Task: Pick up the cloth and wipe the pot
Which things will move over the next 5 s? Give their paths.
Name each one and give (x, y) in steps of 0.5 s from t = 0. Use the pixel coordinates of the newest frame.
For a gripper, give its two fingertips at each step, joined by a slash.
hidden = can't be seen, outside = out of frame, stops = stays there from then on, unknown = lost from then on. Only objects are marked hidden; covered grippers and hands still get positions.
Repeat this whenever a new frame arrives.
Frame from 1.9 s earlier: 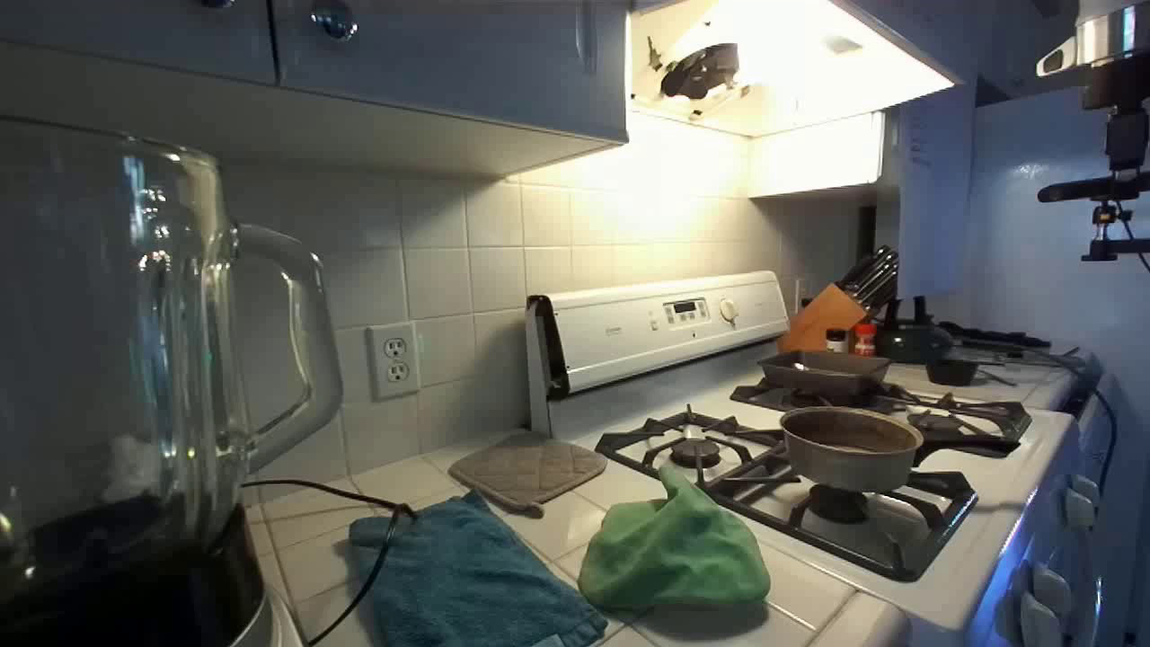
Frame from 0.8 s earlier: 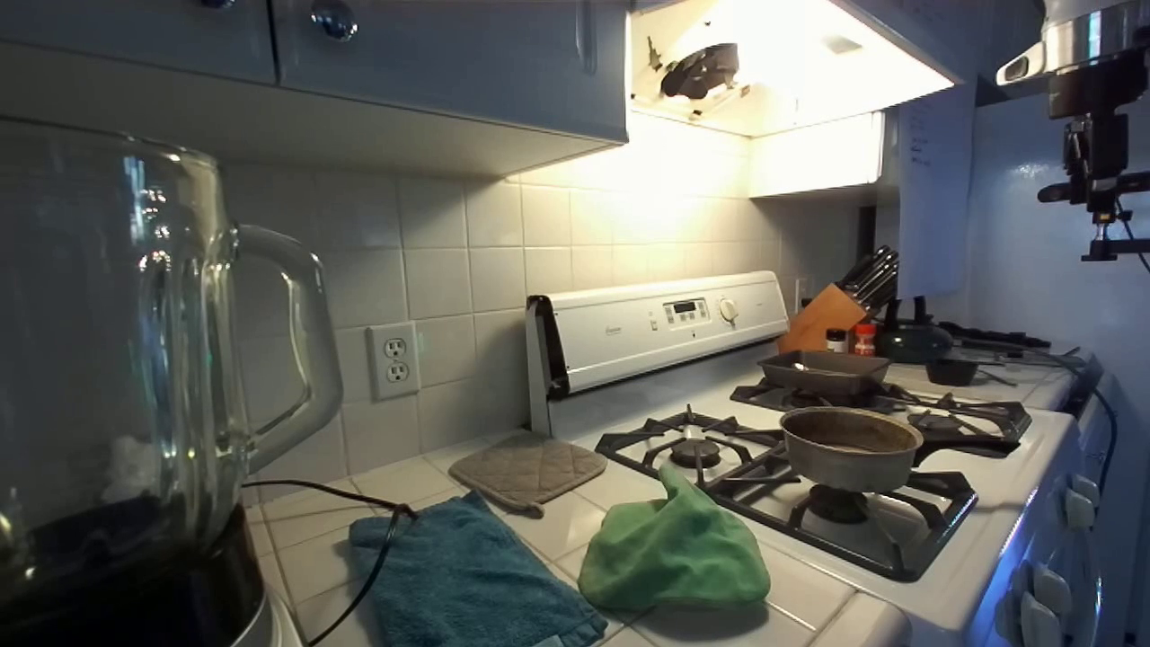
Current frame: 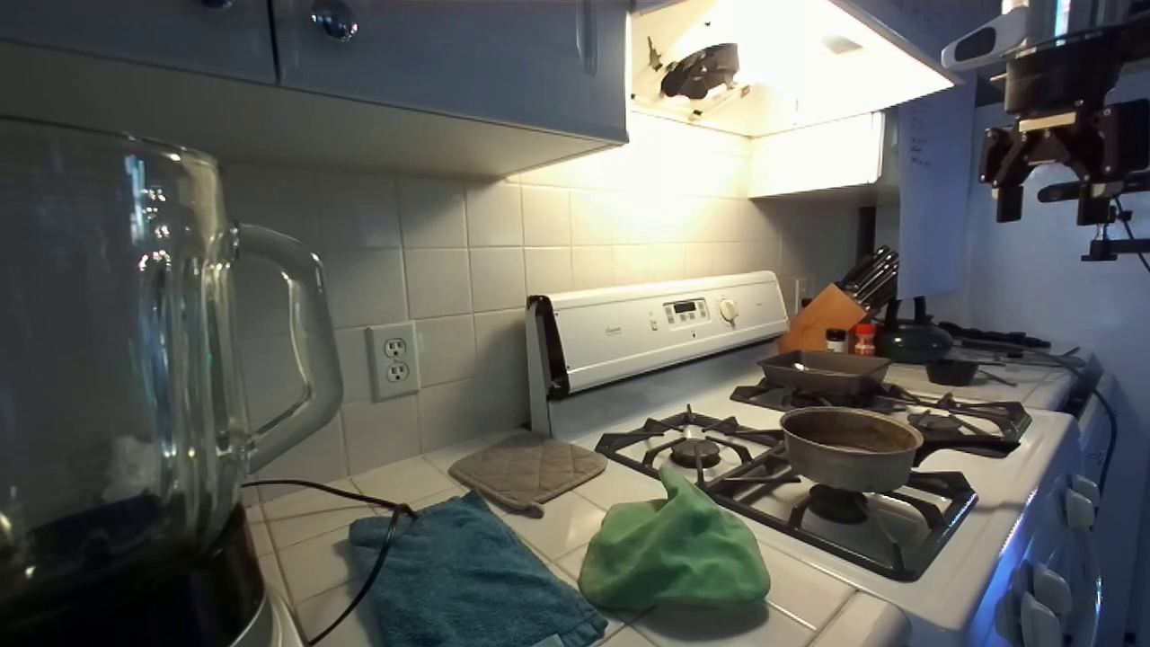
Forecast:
gripper: (1011, 220)/(1085, 223) (972, 243)/(1061, 249) (974, 245)/(1055, 252) (981, 253)/(1027, 266) (915, 281)/(954, 301) (841, 321)/(878, 345) (791, 365)/(831, 395) (751, 395)/(787, 431) (754, 395)/(777, 430) (721, 420)/(719, 448) (707, 469)/(711, 513)

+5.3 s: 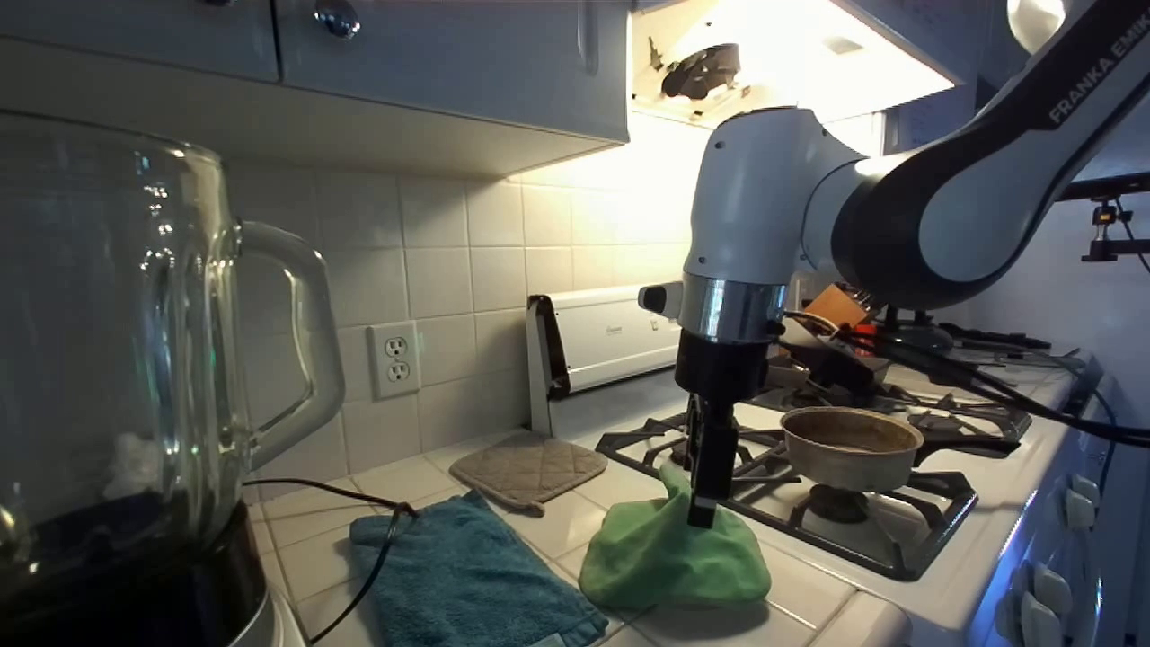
gripper: (692, 472)/(697, 523) (670, 460)/(671, 509) (664, 484)/(664, 509) (661, 493)/(661, 493) (658, 473)/(656, 491) (682, 449)/(662, 485) (682, 465)/(667, 486) (678, 467)/(665, 482) (683, 445)/(646, 472) (685, 479)/(652, 503) (664, 491)/(654, 497)

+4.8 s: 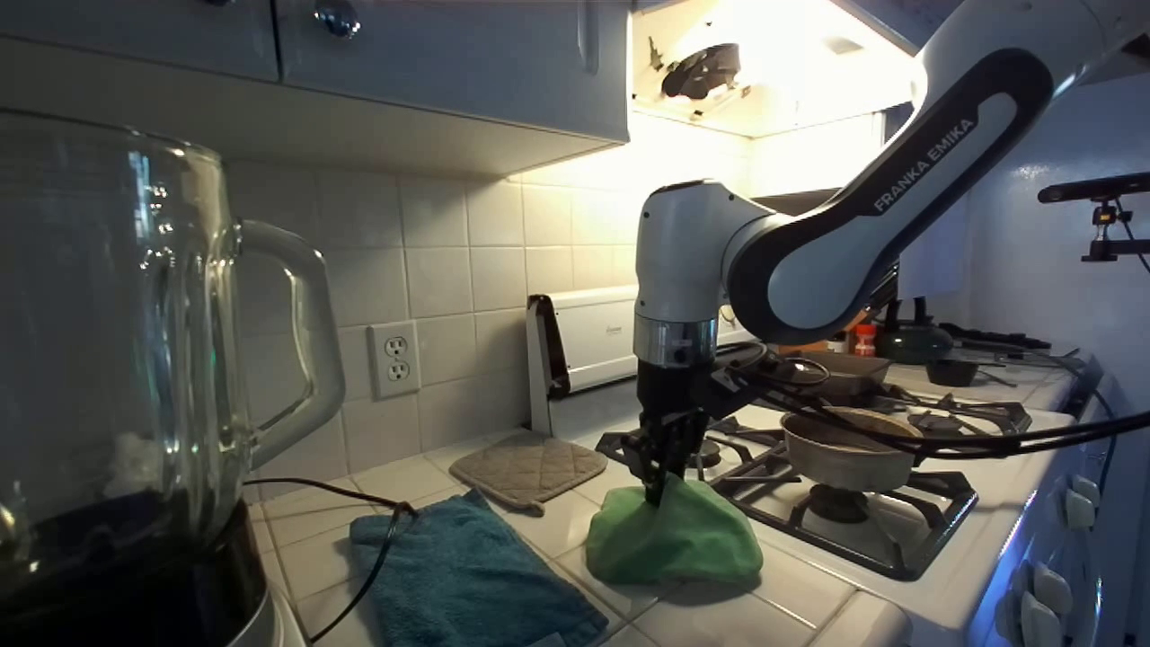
green cloth: (674, 536) (668, 539) (655, 517) (656, 466) (695, 418) (756, 415) (817, 412) (839, 416) (865, 409) (891, 401) (909, 397)
gripper: (674, 488)/(653, 502) (644, 487)/(642, 489) (625, 462)/(623, 464) (627, 408)/(625, 409) (675, 362)/(673, 363) (746, 351)/(744, 353) (794, 361)/(792, 363) (827, 385)/(825, 386) (840, 384)/(838, 386) (879, 366)/(878, 368) (895, 358)/(894, 360)

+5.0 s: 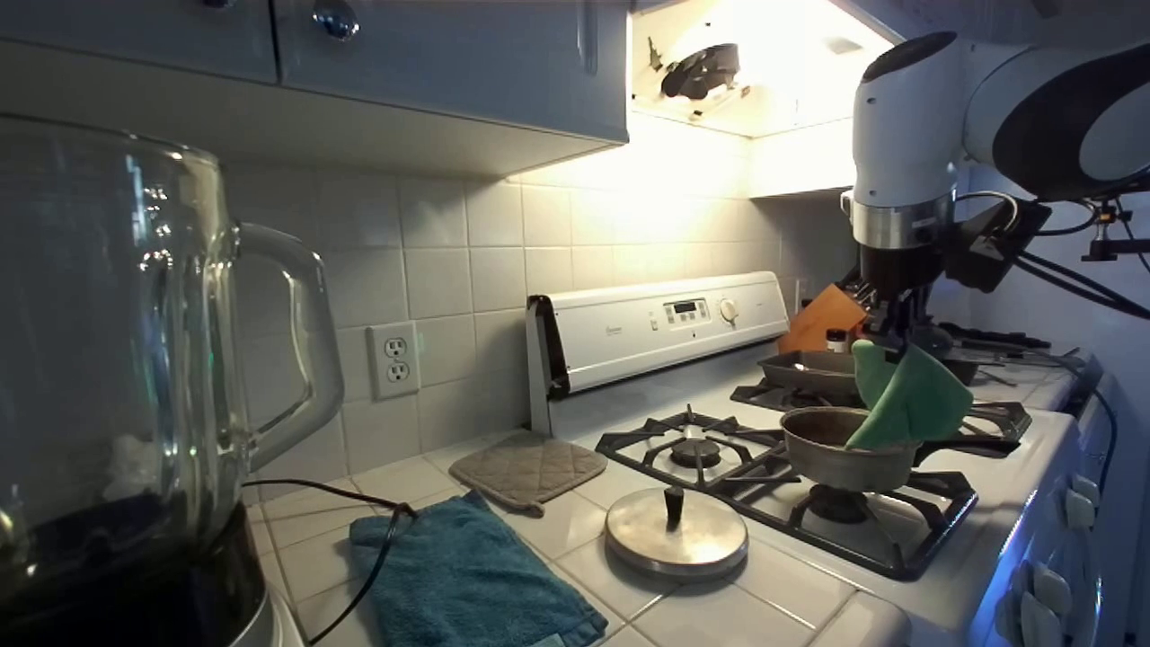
green cloth: (909, 397) (908, 396) (891, 399) (863, 399) (838, 390) (804, 393) (790, 392) (811, 395) (844, 399) (877, 403) (912, 405)
gripper: (895, 358)/(894, 360) (904, 357)/(903, 358) (881, 362)/(879, 363) (859, 358)/(856, 358) (825, 351)/(823, 352) (781, 371)/(779, 372) (766, 377)/(764, 378) (793, 392)/(791, 392) (819, 386)/(817, 387) (856, 370)/(854, 371) (893, 365)/(891, 365)

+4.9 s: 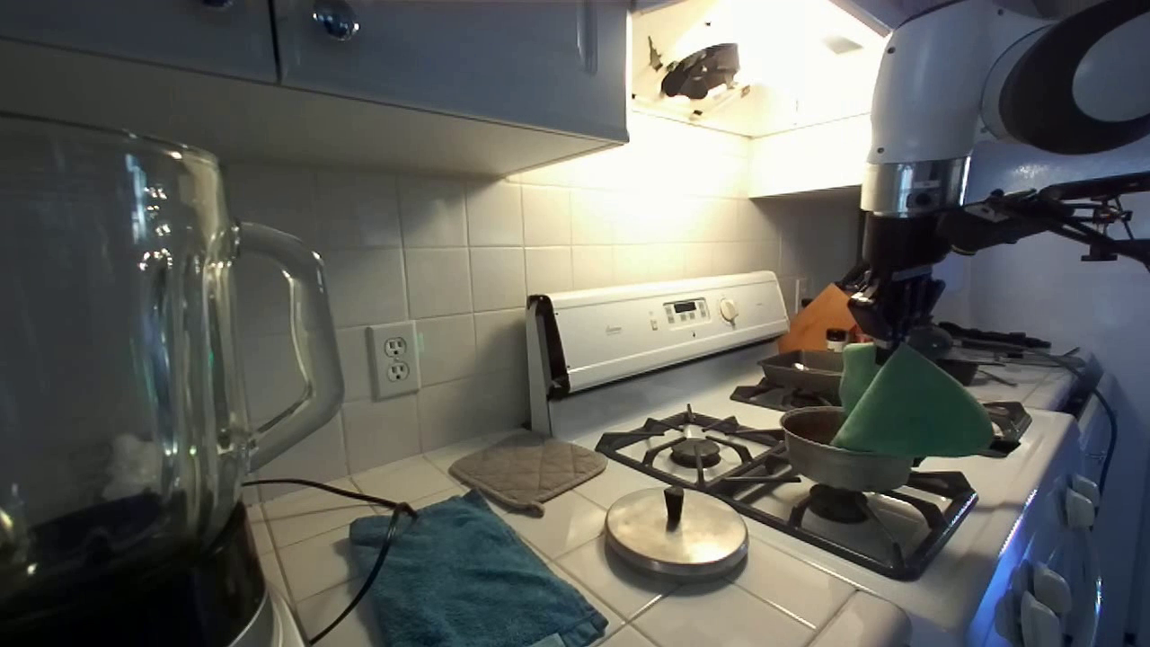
green cloth: (907, 404) (938, 408) (940, 406) (915, 393) (882, 389) (843, 395) (827, 397) (847, 407) (889, 416) (929, 417) (939, 415)
gripper: (888, 364)/(885, 365) (922, 364)/(919, 365) (926, 363)/(922, 363) (900, 354)/(897, 354) (871, 349)/(868, 349) (834, 357)/(831, 356) (800, 363)/(798, 363) (819, 384)/(816, 384) (877, 397)/(875, 398) (930, 401)/(928, 402) (937, 392)/(935, 393)

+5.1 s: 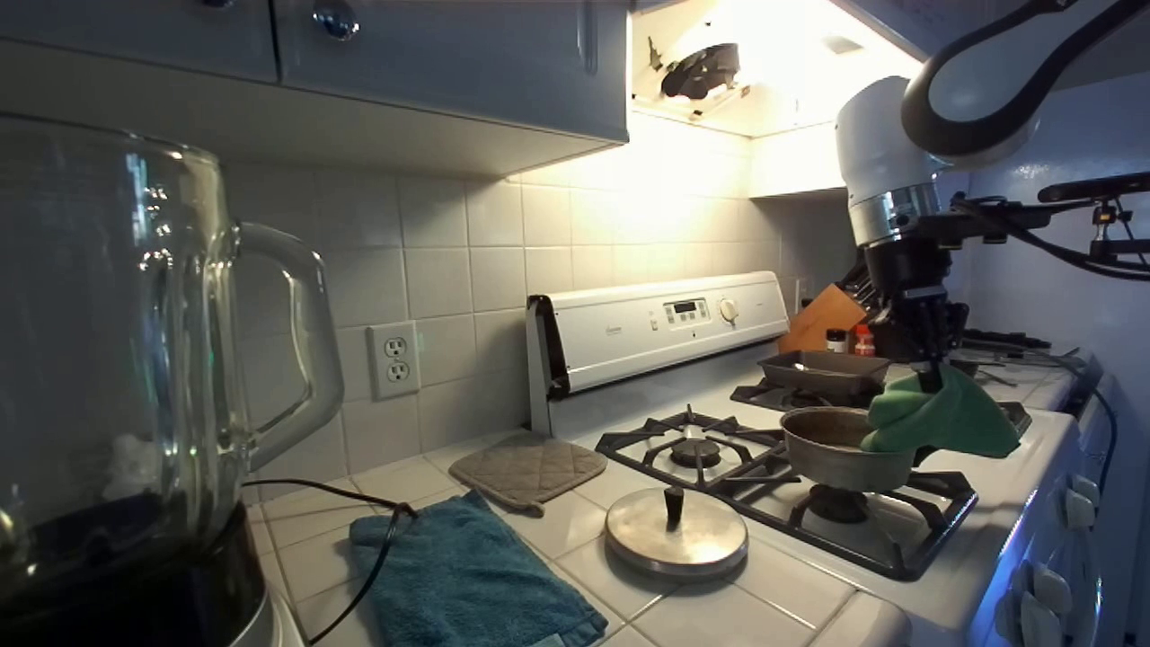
green cloth: (940, 415) (935, 412) (902, 402) (852, 378) (829, 368) (805, 385) (770, 430) (742, 492) (718, 554) (683, 579) (670, 607)
gripper: (937, 391)/(935, 392) (917, 382)/(914, 383) (882, 372)/(879, 372) (834, 343)/(832, 343) (811, 326)/(809, 326) (792, 339)/(790, 339) (754, 385)/(753, 386) (728, 436)/(728, 437) (709, 499)/(710, 501) (678, 530)/(680, 533) (652, 540)/(657, 555)

